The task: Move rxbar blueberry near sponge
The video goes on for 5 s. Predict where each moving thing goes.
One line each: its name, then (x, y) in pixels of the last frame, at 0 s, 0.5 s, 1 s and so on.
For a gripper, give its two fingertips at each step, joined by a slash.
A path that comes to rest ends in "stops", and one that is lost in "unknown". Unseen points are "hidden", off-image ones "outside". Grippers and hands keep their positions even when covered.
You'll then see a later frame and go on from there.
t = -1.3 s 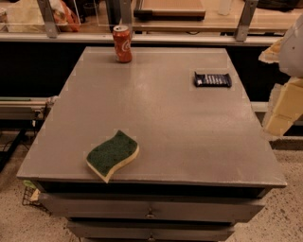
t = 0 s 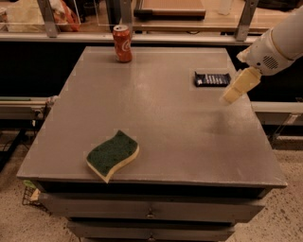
dark blue rxbar blueberry bar: (213, 80) (213, 80) (213, 80) (213, 80) (213, 80) (211, 78) (205, 83) (204, 92) (196, 106) (185, 119) (172, 128)
robot gripper with yellow fingers: (223, 102)/(238, 57) (213, 92)/(234, 57) (208, 89)/(231, 59) (206, 90)/(227, 63) (206, 88)/(218, 70) (208, 82)/(211, 74) (209, 76)/(208, 73) (208, 84)/(206, 80) (201, 96)/(198, 91) (189, 108)/(187, 103) (176, 116)/(174, 112)

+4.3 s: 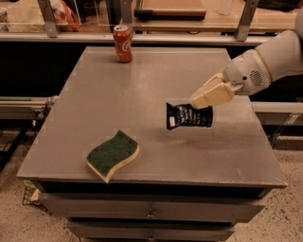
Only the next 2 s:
dark blue rxbar blueberry bar: (189, 116) (176, 125) (163, 134) stops
robot gripper with yellow fingers: (194, 105)/(191, 100) (180, 114)/(178, 109) (167, 122)/(165, 117) (173, 124)/(174, 105) (191, 126)/(196, 86)

